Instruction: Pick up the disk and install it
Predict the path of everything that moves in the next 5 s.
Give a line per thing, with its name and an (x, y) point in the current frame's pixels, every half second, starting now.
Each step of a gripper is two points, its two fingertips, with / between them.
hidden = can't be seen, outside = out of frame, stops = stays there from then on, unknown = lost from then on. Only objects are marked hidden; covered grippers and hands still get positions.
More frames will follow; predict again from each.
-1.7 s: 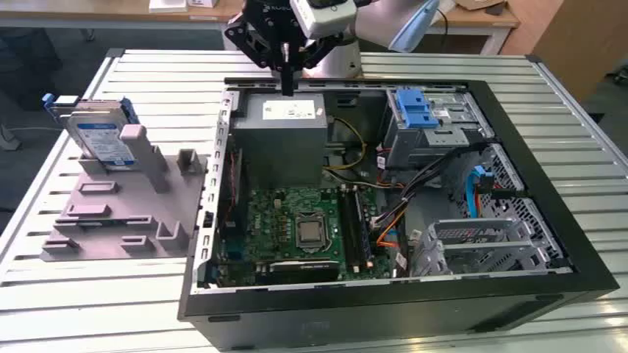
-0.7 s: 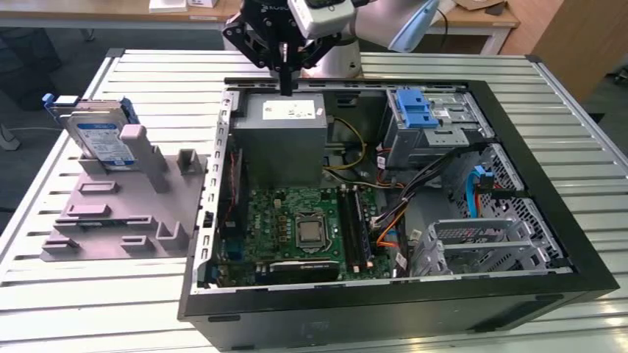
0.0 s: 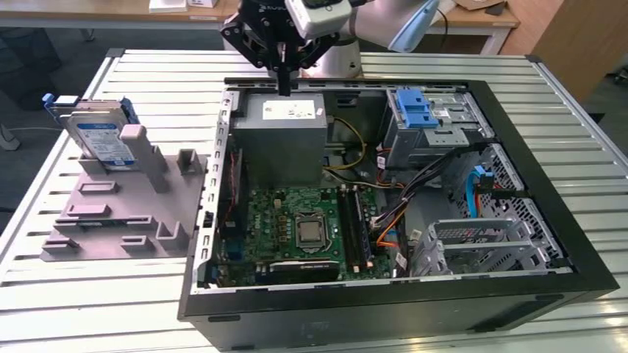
black robot gripper: (282, 94)/(287, 94) (281, 94)/(287, 94) (280, 94)/(286, 94) (278, 95)/(284, 95) (277, 95)/(283, 95) (275, 95)/(280, 95) (272, 95)/(278, 95) (271, 95)/(276, 95) (269, 95)/(275, 95) stops

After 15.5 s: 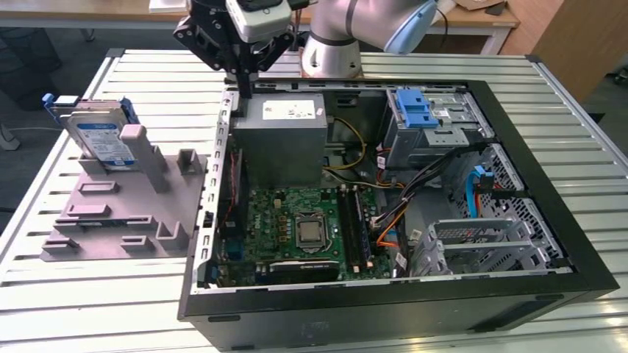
black robot gripper: (243, 97)/(249, 97) (243, 97)/(249, 97) (242, 98)/(248, 98) (241, 98)/(247, 98) (240, 98)/(245, 98) (239, 98)/(245, 98) (238, 98)/(244, 98) (237, 98)/(242, 98) (235, 98)/(240, 98) (230, 97)/(236, 97) (221, 95)/(227, 95)

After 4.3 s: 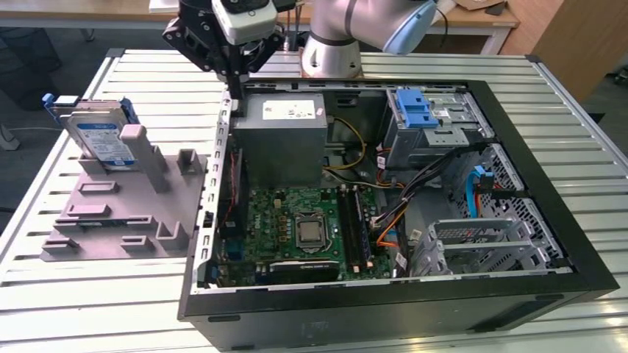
black robot gripper: (234, 98)/(239, 98) (225, 96)/(230, 96) (216, 93)/(222, 93) (207, 91)/(213, 91) (195, 88)/(201, 88) (181, 85)/(187, 85) (168, 85)/(174, 85) (160, 85)/(166, 85) (156, 85)/(162, 85) (152, 85)/(158, 85) (147, 85)/(153, 85)

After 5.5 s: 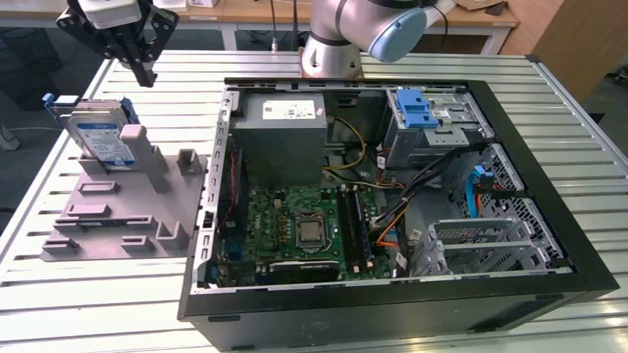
black robot gripper: (144, 85)/(150, 85) (138, 86)/(144, 86) (132, 86)/(137, 86) (124, 85)/(130, 85) (117, 85)/(123, 85) (109, 84)/(115, 84) (100, 83)/(106, 83) (87, 82)/(93, 82) (83, 82)/(89, 82) (78, 82)/(84, 82) (64, 83)/(70, 83)

